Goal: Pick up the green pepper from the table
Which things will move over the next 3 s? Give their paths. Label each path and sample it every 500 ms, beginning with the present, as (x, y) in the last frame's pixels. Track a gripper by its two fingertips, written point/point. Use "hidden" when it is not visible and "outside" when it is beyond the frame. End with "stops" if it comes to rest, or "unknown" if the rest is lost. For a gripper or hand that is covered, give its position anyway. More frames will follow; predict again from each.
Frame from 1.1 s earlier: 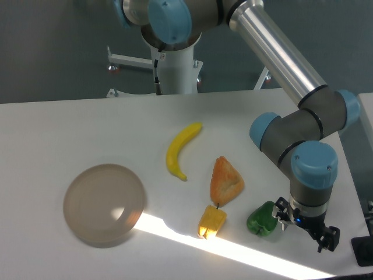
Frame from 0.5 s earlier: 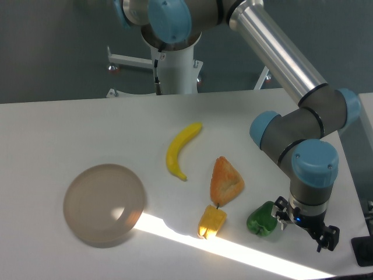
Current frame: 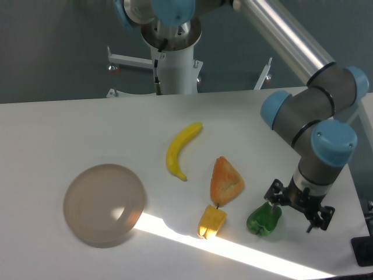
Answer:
gripper: (307, 230)/(274, 211) (297, 218)/(265, 202) (290, 219)/(259, 203) (288, 222)/(257, 206) (281, 225)/(251, 209) (273, 223)/(257, 215) (273, 225)/(258, 216)

